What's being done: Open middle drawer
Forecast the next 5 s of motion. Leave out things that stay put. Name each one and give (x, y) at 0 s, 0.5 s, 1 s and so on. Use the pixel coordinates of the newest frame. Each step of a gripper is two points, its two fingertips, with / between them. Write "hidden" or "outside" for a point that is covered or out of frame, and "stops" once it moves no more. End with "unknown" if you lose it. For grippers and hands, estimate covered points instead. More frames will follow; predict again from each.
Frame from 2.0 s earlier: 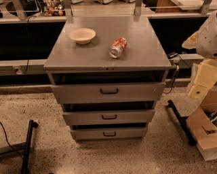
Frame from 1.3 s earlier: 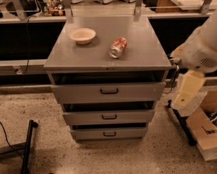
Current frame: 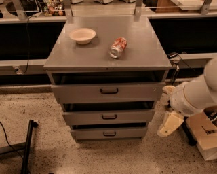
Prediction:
robot gripper: (163, 89)/(160, 135) (164, 85)/(159, 131) (160, 84)/(153, 128) (154, 85)/(146, 126) (150, 86)/(141, 125) (143, 90)/(137, 129) (137, 95)/(134, 132) (132, 102)/(132, 138) (129, 107)/(132, 142) (128, 108)/(132, 141) (125, 109)/(131, 141)

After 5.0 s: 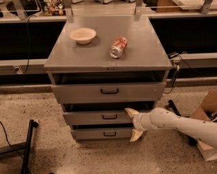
gray metal drawer with black handle: (109, 113) (109, 113) (109, 113) (109, 113) (109, 113) (109, 114) (109, 117) (109, 120) (109, 122) stops
robot gripper: (125, 109)/(131, 141) (126, 108)/(132, 139) (130, 105)/(135, 135) (131, 105)/(135, 132) (132, 108)/(134, 128) (132, 110)/(134, 131) (131, 114)/(133, 135) (131, 119)/(133, 141) (131, 115)/(133, 144) (130, 115)/(133, 146) (127, 122)/(132, 148)

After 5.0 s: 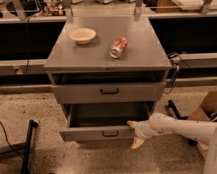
gray metal drawer with black handle: (110, 122) (110, 123) (110, 126) (110, 129) (110, 129) (110, 129) (110, 129) (110, 130) (110, 132) (110, 134) (110, 134)
robot gripper: (127, 122)/(132, 148) (127, 125)/(130, 143) (127, 130)/(129, 141) (127, 133)/(130, 147) (127, 131)/(132, 150) (125, 132)/(132, 154) (123, 132)/(132, 159) (123, 136)/(128, 154) (124, 141)/(126, 150) (124, 144)/(128, 156) (124, 135)/(132, 160)

